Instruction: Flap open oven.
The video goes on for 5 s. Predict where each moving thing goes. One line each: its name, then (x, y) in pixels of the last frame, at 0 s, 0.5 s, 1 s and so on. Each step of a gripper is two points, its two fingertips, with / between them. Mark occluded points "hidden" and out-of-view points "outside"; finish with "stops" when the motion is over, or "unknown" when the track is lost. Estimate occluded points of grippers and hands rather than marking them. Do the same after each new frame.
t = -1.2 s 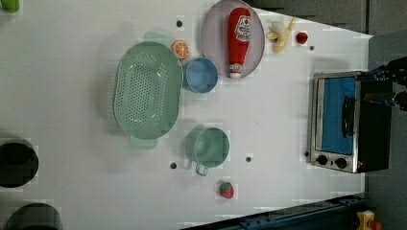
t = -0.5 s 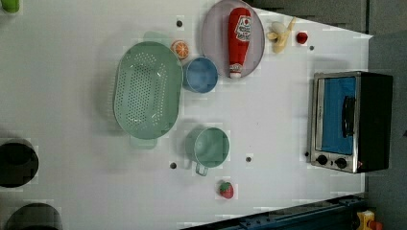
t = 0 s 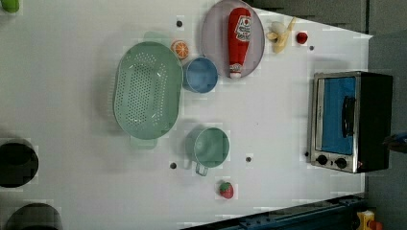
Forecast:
blue oven door with black handle: (337, 116) (337, 116) (337, 116) (337, 116) (337, 116) (337, 116) (337, 116) (336, 116) (329, 115) (317, 115) (309, 114)
black robot gripper: (386, 141)/(383, 145) (372, 140)/(365, 146) (370, 125)/(363, 127) (369, 119)/(363, 118) (364, 119)/(358, 118) (355, 119)/(349, 118) (353, 117)/(347, 116) (348, 115)/(342, 114) (331, 114)/(325, 114) (306, 115)/(298, 115) (291, 114)/(282, 114)

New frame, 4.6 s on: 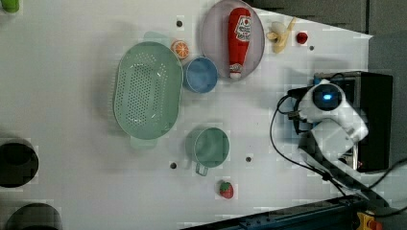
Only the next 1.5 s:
blue oven door with black handle: (314, 114) (308, 114) (303, 114) (303, 114)
black robot gripper: (298, 116)/(289, 116) (288, 113)/(280, 113) (284, 108)/(276, 106) (296, 90)/(291, 87)

